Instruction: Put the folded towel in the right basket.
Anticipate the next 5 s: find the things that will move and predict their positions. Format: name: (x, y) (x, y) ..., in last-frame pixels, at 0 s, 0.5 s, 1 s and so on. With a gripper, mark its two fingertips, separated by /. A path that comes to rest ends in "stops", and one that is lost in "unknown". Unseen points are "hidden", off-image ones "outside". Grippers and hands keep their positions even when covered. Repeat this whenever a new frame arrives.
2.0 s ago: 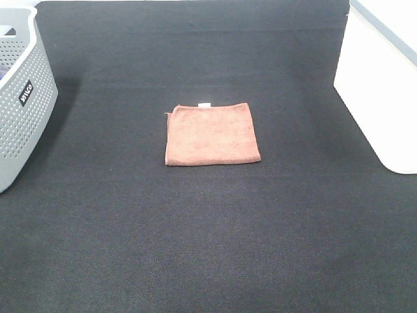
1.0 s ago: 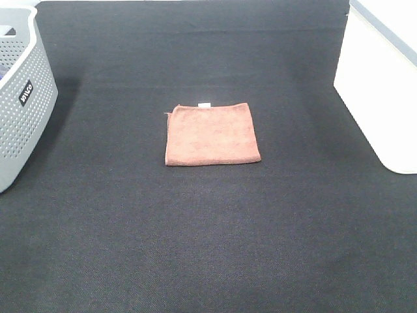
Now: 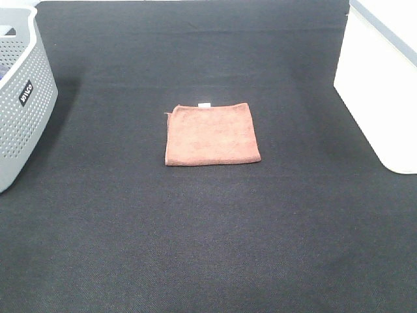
black gripper: outside outside outside outside outside (379, 46)/(381, 57) (309, 58)/(337, 66) (255, 84)/(290, 94) (239, 116)/(270, 126) (235, 128)/(258, 134) (238, 132)/(250, 133)

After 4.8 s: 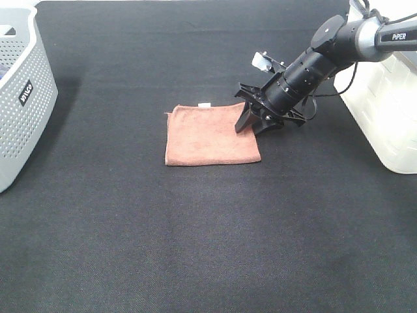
folded orange towel: (212, 135) (213, 132) (240, 97) (273, 51) (313, 18) (358, 23) (387, 29) (407, 33) hidden hidden hidden
black gripper: (237, 132)/(253, 134) (240, 128)/(245, 128) (248, 76)/(252, 78) (275, 12)/(278, 13) outside outside outside outside outside outside outside

